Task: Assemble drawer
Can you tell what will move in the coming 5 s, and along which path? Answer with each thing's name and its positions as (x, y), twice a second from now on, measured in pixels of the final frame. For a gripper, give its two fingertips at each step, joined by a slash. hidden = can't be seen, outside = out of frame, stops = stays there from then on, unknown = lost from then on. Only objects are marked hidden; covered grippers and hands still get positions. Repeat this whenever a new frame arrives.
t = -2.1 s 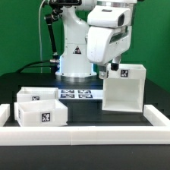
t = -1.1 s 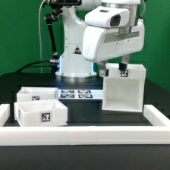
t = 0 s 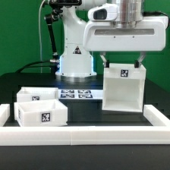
white drawer housing: (124, 87) (124, 87) (124, 87) (124, 87) (124, 87) (124, 88) (123, 89) (119, 93) (120, 99) (120, 101) (117, 99)
gripper: (110, 67)/(135, 67) (119, 61)/(143, 62) (130, 65)/(153, 65) (131, 71)/(154, 71) (137, 71)/(148, 71) (142, 71)/(143, 71) (140, 72)/(141, 72) (138, 75)/(139, 75) (141, 80)/(143, 80) (142, 81)/(143, 81) (142, 81)/(143, 81)

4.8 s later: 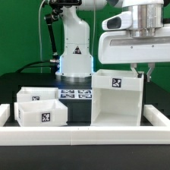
white drawer housing: (117, 100) (117, 98) (122, 97) (128, 97) (133, 99) (137, 102) (139, 104) stops
gripper: (142, 81)/(144, 81) (140, 82)/(141, 82) (141, 81)/(143, 82) (140, 82)/(141, 83) (145, 85)/(146, 86) (151, 89)/(152, 89) (152, 90)/(153, 90) (144, 81)/(160, 83) (135, 67)/(159, 66) (124, 67)/(154, 65) (121, 67)/(151, 64)

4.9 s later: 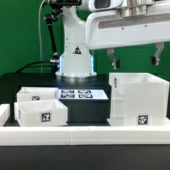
white drawer tray with knob: (41, 113) (41, 113) (41, 113) (41, 113) (41, 113) (41, 113) (41, 113) (44, 113) (48, 112) (53, 108) (63, 102)
gripper: (121, 67)/(151, 64) (102, 67)/(127, 64) (72, 73)/(96, 69) (68, 75)/(92, 71) (53, 90)/(76, 86) (47, 105)/(70, 101) (47, 115)/(69, 110) (51, 115)/(68, 111) (60, 113)/(62, 112) (67, 103)/(69, 103) (75, 92)/(76, 91)

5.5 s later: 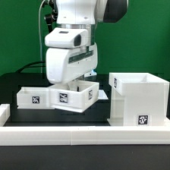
white drawer tray with knob: (73, 96) (81, 98) (85, 103) (88, 109) (91, 113) (96, 116) (97, 118) (100, 118) (101, 119) (102, 119) (103, 120)
gripper: (75, 94)/(76, 93) (75, 95)/(75, 95) (74, 100)/(74, 99) (77, 107)/(77, 106) (77, 109)/(77, 108) (84, 113)/(84, 113) (84, 114)/(84, 114) (86, 115)/(86, 114) (89, 116)/(89, 115) (89, 116)/(89, 115) (91, 117)/(90, 116)

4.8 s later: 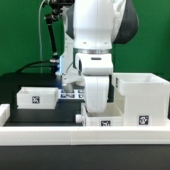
white drawer tray with knob: (102, 120) (103, 120) (110, 120) stops
gripper: (90, 117)/(90, 116) (92, 117)/(92, 116) (97, 117)/(97, 116) (96, 117)/(96, 116) (98, 116)/(95, 108) (92, 105)/(89, 96) (78, 105)/(76, 97) (67, 111)/(65, 102) (70, 119)/(68, 108) (81, 124)/(80, 111) (80, 124)/(80, 112)

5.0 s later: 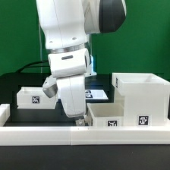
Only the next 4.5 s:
white drawer tray with knob: (109, 120) (110, 120) (116, 119) (123, 119) (129, 119) (134, 119) stops
gripper: (80, 124)/(80, 112) (90, 125)/(88, 113) (90, 125)/(88, 114) (105, 125)/(101, 114) (108, 125)/(103, 114) (114, 123)/(107, 113) (86, 119)/(85, 109) (68, 101)/(71, 95) (65, 100)/(72, 93) (54, 99)/(69, 92)

